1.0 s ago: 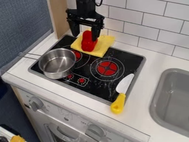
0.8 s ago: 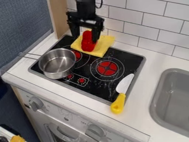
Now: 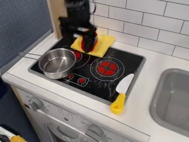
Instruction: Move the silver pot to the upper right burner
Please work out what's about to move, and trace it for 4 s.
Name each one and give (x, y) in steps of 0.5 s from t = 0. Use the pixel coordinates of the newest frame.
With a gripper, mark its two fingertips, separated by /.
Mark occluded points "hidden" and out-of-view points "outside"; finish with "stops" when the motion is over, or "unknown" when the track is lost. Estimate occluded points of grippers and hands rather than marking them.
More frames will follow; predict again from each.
silver pot: (57, 63) (57, 63) (57, 63) (61, 60) (79, 55) (119, 48) (127, 50) (126, 54) (126, 56)
red bell pepper: (89, 41) (89, 41) (89, 41) (89, 41) (90, 40) (93, 39) (93, 38) stops
black robot gripper: (68, 47)/(88, 53) (60, 68)/(77, 76) (61, 71)/(70, 79) (68, 66)/(75, 73) (88, 60)/(93, 68) (127, 57)/(131, 62) (133, 59)/(137, 65) (130, 63)/(135, 70) (129, 66)/(134, 73)

